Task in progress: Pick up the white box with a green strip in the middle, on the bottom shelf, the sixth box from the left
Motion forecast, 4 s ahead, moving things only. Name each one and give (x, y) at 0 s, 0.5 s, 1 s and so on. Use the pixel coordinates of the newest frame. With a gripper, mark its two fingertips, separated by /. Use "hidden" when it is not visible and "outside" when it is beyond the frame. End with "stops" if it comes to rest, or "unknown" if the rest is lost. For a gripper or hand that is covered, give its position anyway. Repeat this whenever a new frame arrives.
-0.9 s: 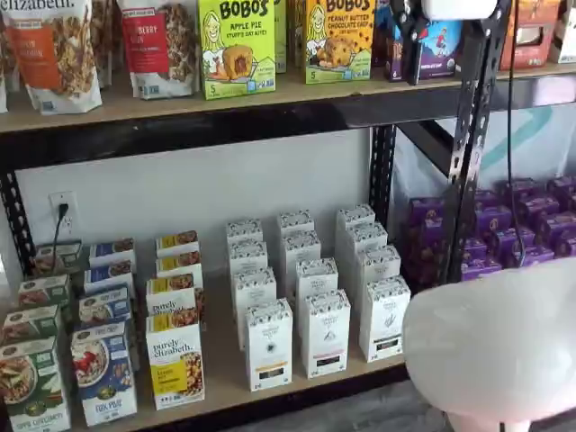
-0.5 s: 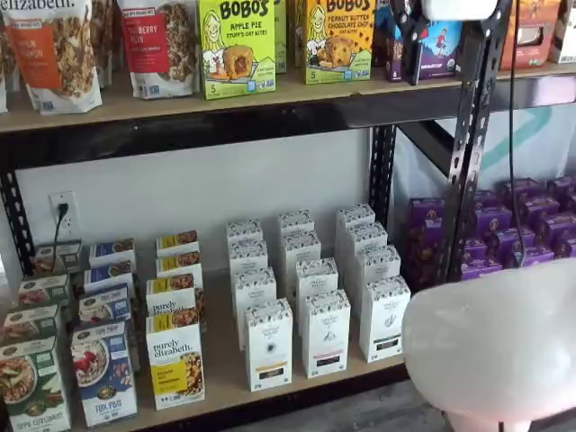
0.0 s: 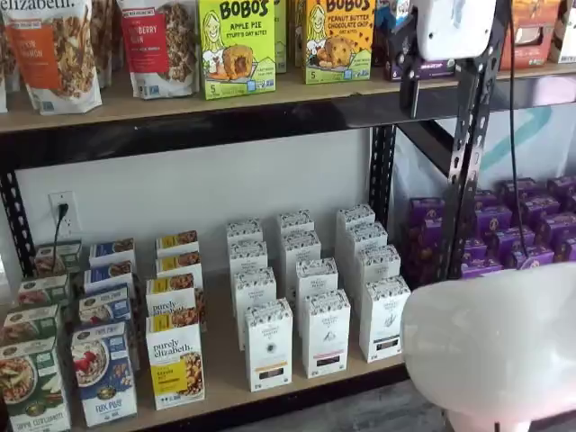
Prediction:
white robot gripper with black fingers: (410, 118)/(464, 115) (398, 169)/(453, 163) (389, 209)/(440, 202) (387, 241)/(434, 234) (382, 280)/(427, 271) (376, 308)/(419, 299) (364, 328)/(407, 319) (361, 332)/(404, 323) (361, 332)/(403, 323)

